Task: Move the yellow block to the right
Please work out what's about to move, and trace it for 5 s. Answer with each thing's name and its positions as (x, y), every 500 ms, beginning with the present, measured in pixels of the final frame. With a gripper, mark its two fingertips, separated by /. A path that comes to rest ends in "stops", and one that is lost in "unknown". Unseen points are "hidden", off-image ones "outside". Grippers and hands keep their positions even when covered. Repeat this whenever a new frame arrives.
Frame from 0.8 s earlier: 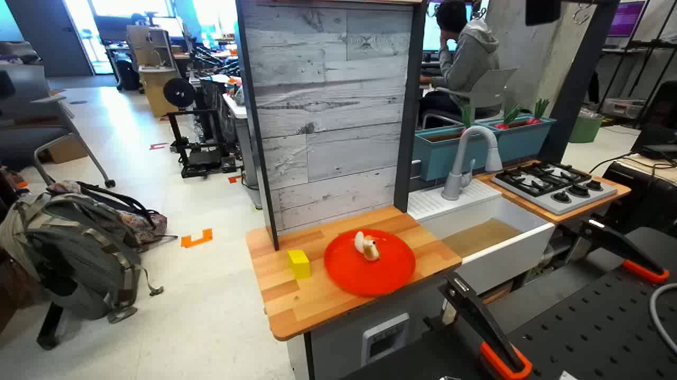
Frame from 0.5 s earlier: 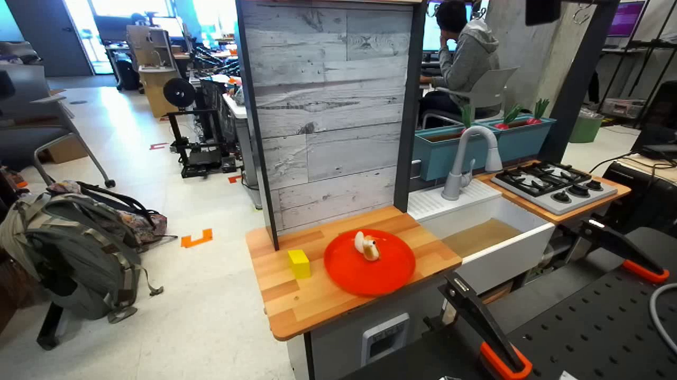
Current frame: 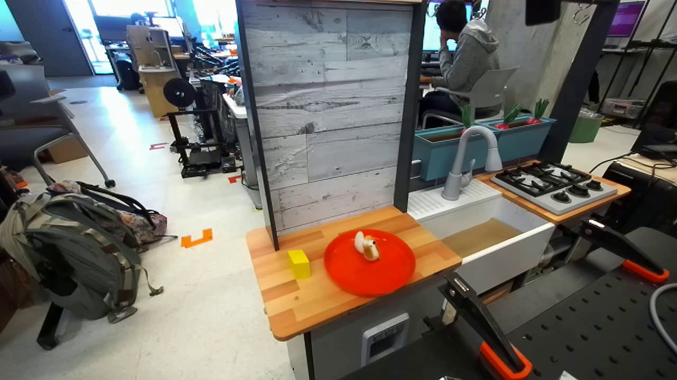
yellow block: (299, 264) (299, 264) (299, 264) (299, 264) (299, 264) (299, 264) (299, 264) (299, 264) (297, 251) (324, 213) (383, 199)
gripper: outside/(549, 18) outside/(549, 18) (543, 18)/(481, 36) (424, 129)/(367, 138) (364, 196)/(315, 202) (333, 227)/(288, 232) (319, 249)/(275, 255) (305, 262)/(282, 265) (300, 255)/(286, 257) (326, 209)/(311, 211) (390, 196)/(376, 196)

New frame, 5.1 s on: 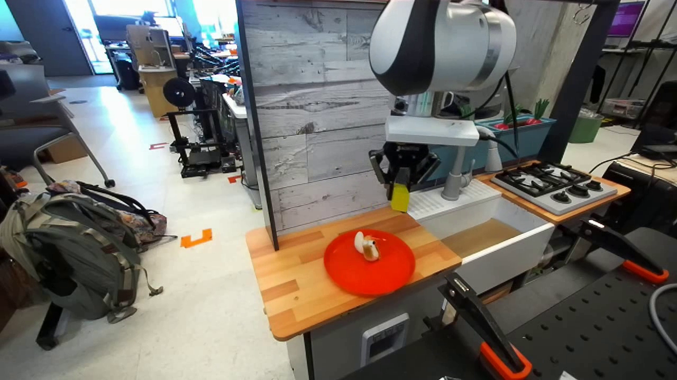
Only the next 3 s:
yellow block: (400, 197) (424, 213) (423, 223) (413, 223) stops
gripper: (404, 198)/(391, 198) (433, 215)/(420, 214) (427, 225)/(415, 224) (418, 225)/(406, 224) (414, 225)/(402, 223) (419, 226)/(397, 224) (418, 212)/(380, 209)

